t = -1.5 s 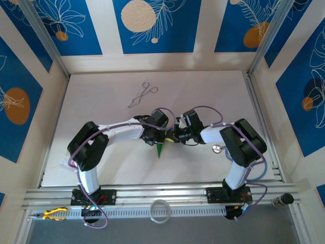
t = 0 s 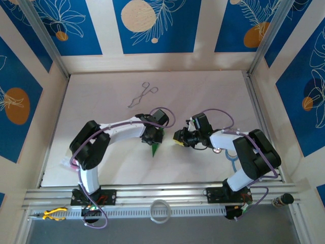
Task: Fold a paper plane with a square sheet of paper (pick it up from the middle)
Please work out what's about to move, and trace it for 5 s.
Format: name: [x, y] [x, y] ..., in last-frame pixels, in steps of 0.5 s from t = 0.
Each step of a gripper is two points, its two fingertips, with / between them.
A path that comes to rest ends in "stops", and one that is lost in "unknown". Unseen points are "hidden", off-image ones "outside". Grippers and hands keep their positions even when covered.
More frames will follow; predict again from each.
robot's left gripper: [156, 140]/[157, 140] [155, 141]/[157, 141] [154, 142]/[157, 142] [154, 141]/[159, 141] [155, 141]/[162, 141] [155, 141]/[162, 141] [155, 140]/[162, 140] [156, 135]/[164, 134] [121, 120]/[138, 118] [87, 125]/[106, 121] [93, 119]/[110, 119]
robot's right gripper: [176, 135]/[179, 137] [176, 135]/[179, 137] [176, 135]/[179, 137] [177, 135]/[180, 137] [185, 133]/[188, 136] [186, 134]/[189, 136] [187, 134]/[190, 137] [191, 132]/[195, 134] [209, 113]/[217, 116] [214, 114]/[226, 116] [209, 114]/[226, 115]

